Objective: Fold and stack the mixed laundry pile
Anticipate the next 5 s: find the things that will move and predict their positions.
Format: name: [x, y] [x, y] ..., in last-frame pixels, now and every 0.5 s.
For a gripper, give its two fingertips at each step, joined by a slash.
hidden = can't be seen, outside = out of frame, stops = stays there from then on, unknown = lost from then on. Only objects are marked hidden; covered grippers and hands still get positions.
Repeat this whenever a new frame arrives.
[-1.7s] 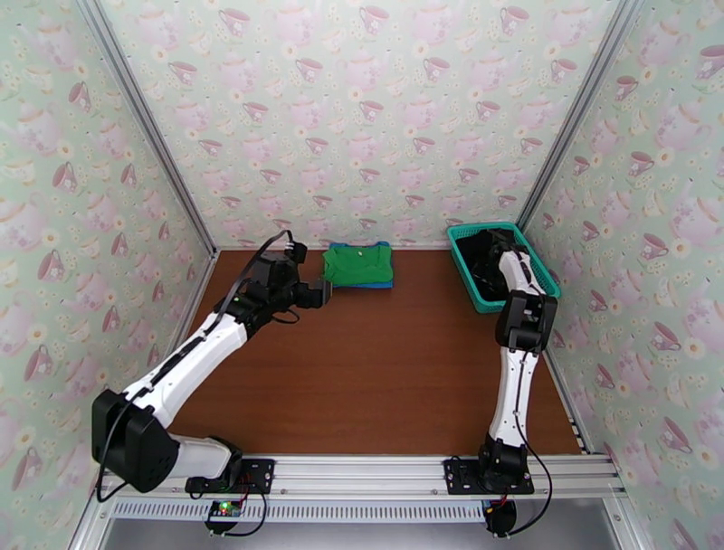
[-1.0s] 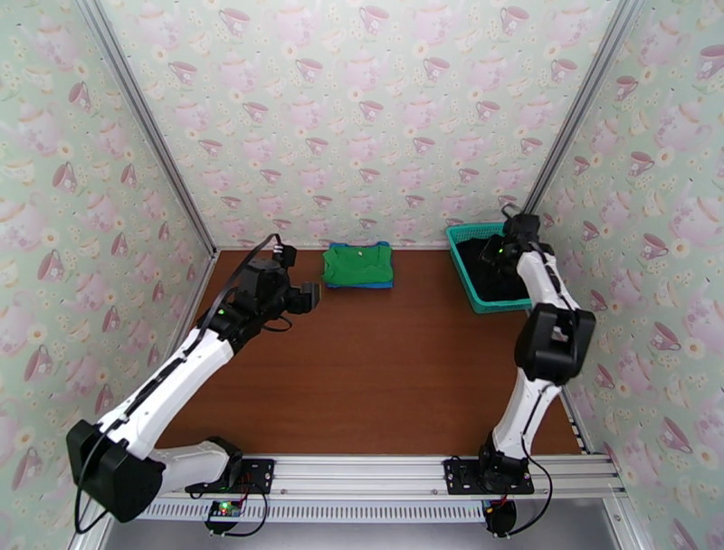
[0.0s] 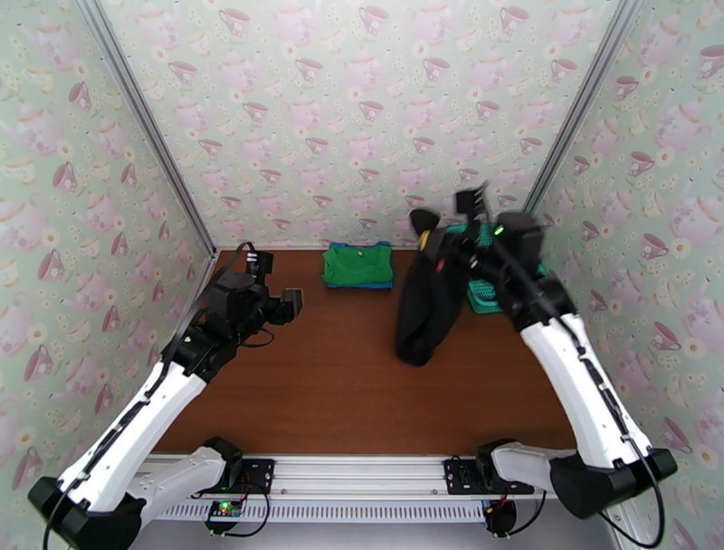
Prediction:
black cloth: [431, 292] [398, 338] [391, 347] [391, 347] [391, 347] [383, 346] [368, 343] [362, 342] [362, 342] [362, 342] [355, 341]
left gripper: [302, 298]/[299, 303] [292, 316]/[288, 321] [319, 357]/[314, 361] [348, 368]/[338, 370] [350, 359]/[344, 360] [338, 341]/[332, 345] [325, 318]/[315, 325] [327, 333]/[316, 337] [340, 372]/[331, 370] [352, 412]/[346, 403] [337, 407]/[333, 401]
right gripper: [422, 238]/[424, 242] [354, 327]/[358, 332] [386, 357]/[391, 362] [399, 384]/[407, 387] [389, 397]/[396, 399] [370, 392]/[376, 394] [343, 385]/[349, 388] [354, 369]/[360, 372] [392, 348]/[398, 352] [430, 326]/[435, 331] [429, 336]/[437, 346]

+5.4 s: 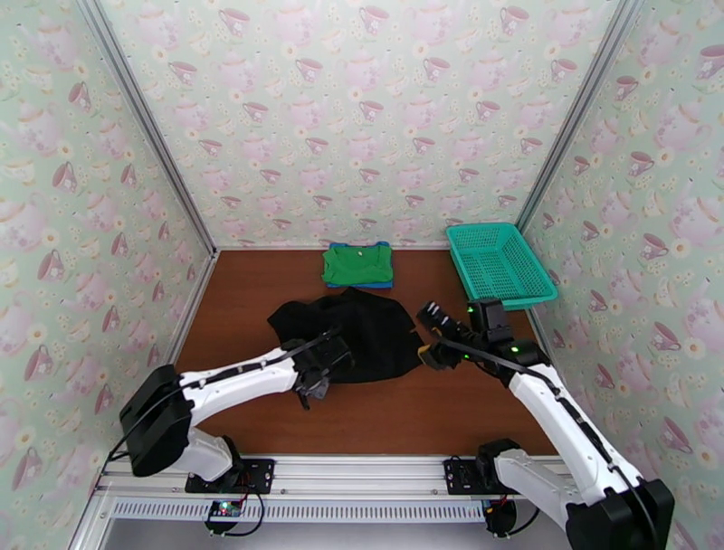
black cloth: [347, 340] [338, 346] [336, 347] [338, 341] [353, 328] [365, 290] [373, 278] [369, 343] [368, 339] stops
left gripper: [319, 395]/[318, 392] [299, 404]/[299, 401] [296, 403]/[296, 400] [287, 364]/[286, 365] [286, 304]/[285, 307] [300, 257]/[299, 260] [303, 290]/[302, 293] [310, 370]/[309, 372] [312, 342]/[311, 345] [314, 320]/[312, 323] [317, 320]/[313, 324]
right gripper: [421, 351]/[432, 364] [406, 377]/[418, 391] [407, 374]/[413, 382] [421, 325]/[424, 329] [438, 268]/[440, 272] [447, 237]/[450, 240] [445, 273]/[447, 276] [424, 359]/[427, 362] [423, 337]/[425, 340] [421, 319]/[424, 321] [417, 311]/[421, 316]

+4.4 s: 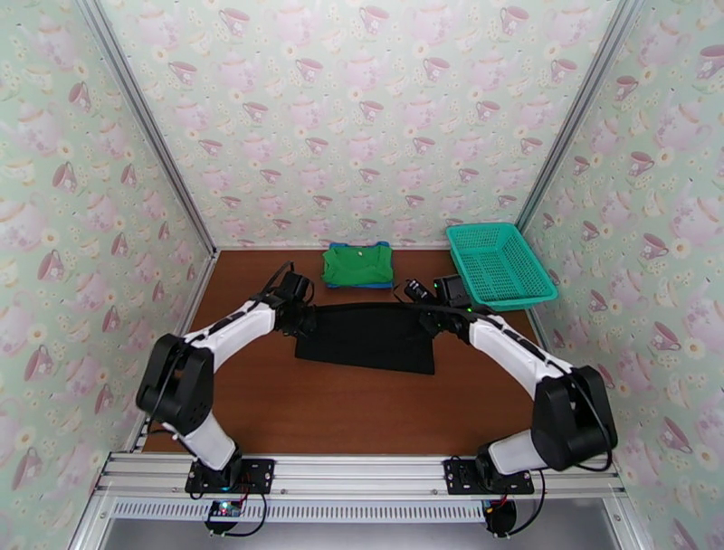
left gripper: [313, 320]/[312, 323] [316, 320]/[313, 324] [319, 320]/[313, 325] [322, 321]/[313, 326] [325, 323]/[311, 329] [329, 324]/[308, 332] [323, 325]/[307, 331] [314, 325]/[306, 328] [312, 322]/[310, 323] [334, 321]/[332, 322] [346, 320]/[344, 321]
right gripper: [422, 320]/[424, 323] [418, 312]/[422, 317] [414, 304]/[419, 312] [406, 301]/[413, 310] [383, 316]/[388, 323] [360, 331]/[364, 336] [357, 336]/[360, 340] [358, 339]/[362, 343] [355, 340]/[359, 344] [362, 337]/[365, 342] [399, 341]/[403, 345]

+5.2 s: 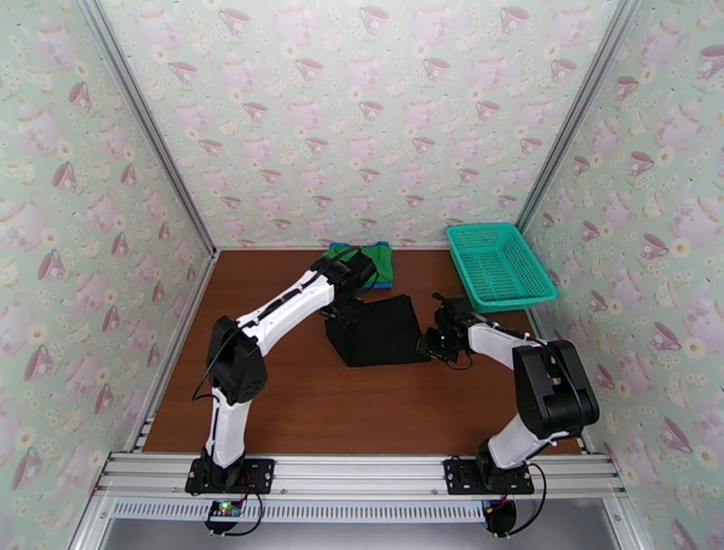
left gripper: [347, 318]/[345, 319] [371, 325]/[369, 326] [392, 329]/[390, 330] [396, 313]/[392, 316] [394, 286]/[387, 292] [383, 299]/[373, 305] [370, 321]/[358, 327] [358, 344]/[343, 350] [358, 336]/[343, 343] stops
right gripper: [417, 344]/[421, 349] [410, 343]/[414, 348] [405, 343]/[408, 347] [406, 352]/[409, 356] [407, 367]/[410, 372] [408, 356]/[411, 361] [408, 338]/[412, 343] [408, 320]/[413, 326] [388, 335]/[401, 343] [380, 335]/[397, 345] [381, 332]/[396, 343]

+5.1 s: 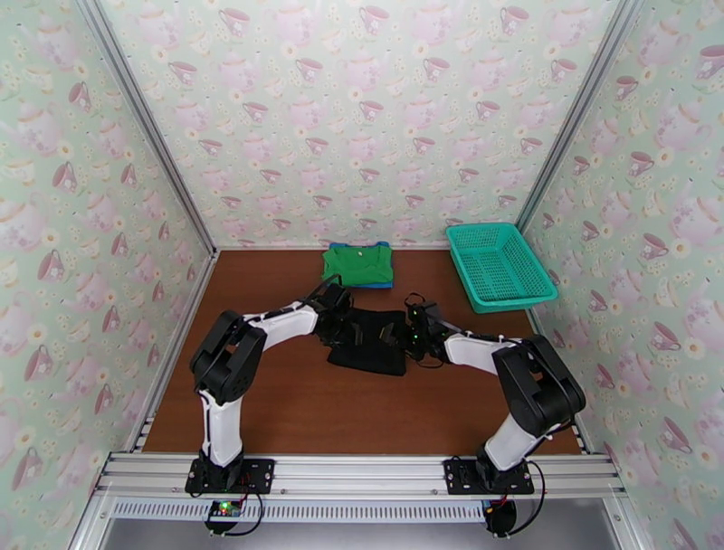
black cloth: [369, 341] [372, 341] [372, 340] [370, 342] [366, 324] [357, 266] [359, 257] stops
left gripper: [362, 334]/[346, 342] [369, 335]/[355, 342] [364, 340]/[361, 342] [363, 342]/[361, 344] [358, 326]/[356, 328] [346, 271]/[343, 273] [348, 260]/[346, 263] [352, 261]/[343, 267] [344, 248]/[333, 259] [288, 251]/[284, 269] [225, 333]/[270, 327]
right gripper: [381, 332]/[396, 343] [373, 326]/[391, 340] [381, 333]/[388, 340] [380, 338]/[384, 342] [378, 320]/[382, 323] [368, 264]/[371, 268] [368, 253]/[371, 257] [372, 256]/[379, 261] [391, 238]/[405, 251] [425, 269]/[434, 281] [445, 328]/[475, 321]

